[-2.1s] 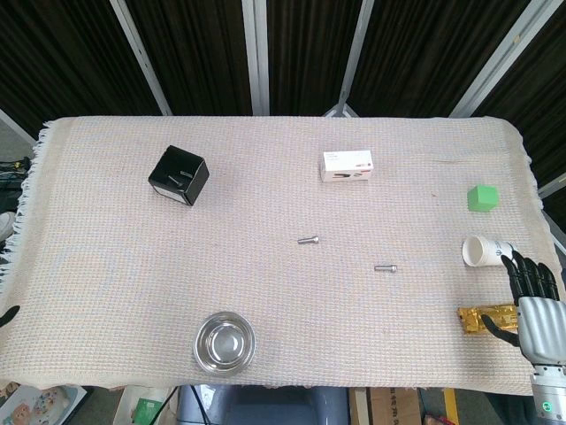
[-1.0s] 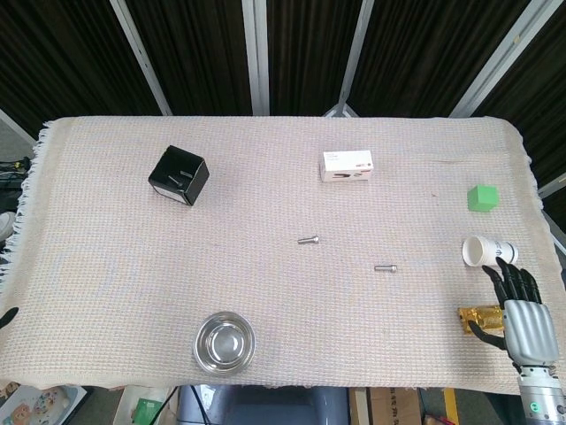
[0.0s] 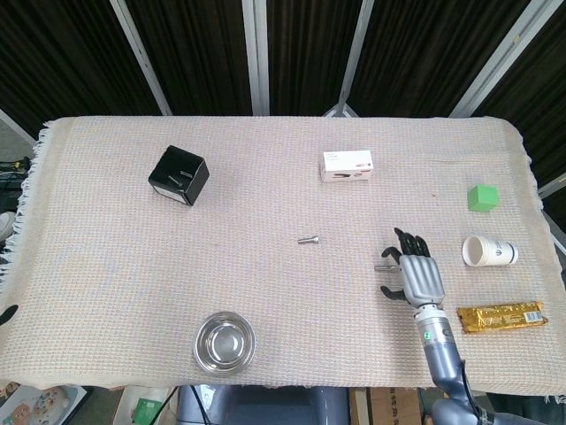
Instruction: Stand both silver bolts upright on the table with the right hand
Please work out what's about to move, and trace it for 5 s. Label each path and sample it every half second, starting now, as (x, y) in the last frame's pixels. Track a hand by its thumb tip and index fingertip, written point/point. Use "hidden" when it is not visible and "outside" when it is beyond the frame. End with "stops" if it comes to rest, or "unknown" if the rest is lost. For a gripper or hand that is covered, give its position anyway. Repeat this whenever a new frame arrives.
right robot hand: (382, 288)/(383, 256) (374, 279)/(376, 256) (373, 273)/(376, 258) (375, 273)/(377, 261) (378, 273)/(380, 263) (379, 272)/(382, 264) (379, 272)/(381, 265) (378, 272)/(380, 265) (382, 266)/(385, 259) (386, 266)/(388, 259) (387, 267)/(389, 260)

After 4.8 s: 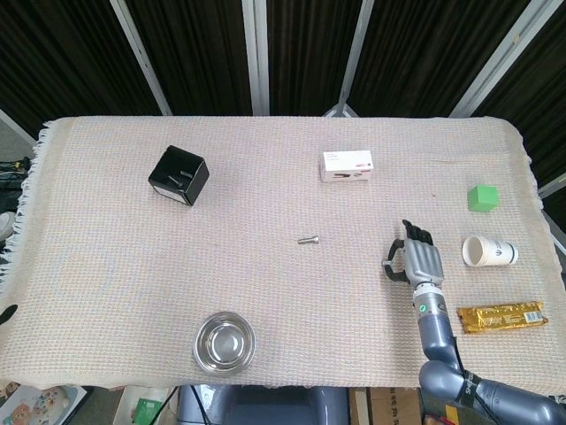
right robot hand: (387, 267)/(389, 260) (387, 267)/(389, 259) (384, 266)/(386, 239) (348, 254)/(346, 212) (307, 255)/(306, 217) (302, 256)/(303, 228) (300, 254)/(301, 233) (299, 249)/(300, 234) (298, 247)/(300, 234) (299, 246)/(301, 235) (302, 244)/(304, 237)

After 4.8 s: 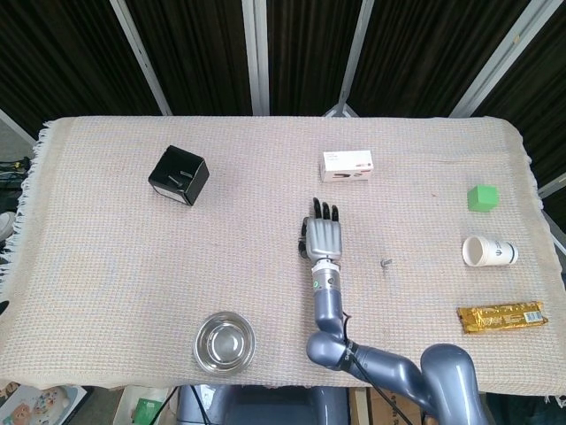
silver bolt: (309, 240) (309, 240) (310, 236) (319, 231) (325, 231) stops
right robot hand: (302, 244)/(303, 236) (302, 244)/(304, 237) (305, 239)/(306, 233) (316, 235)/(318, 228) (323, 234)/(325, 227) (324, 235)/(326, 228) (325, 236)/(327, 228) (325, 235)/(328, 225) (327, 233)/(330, 220) (332, 232)/(335, 216) (364, 231)/(372, 200)

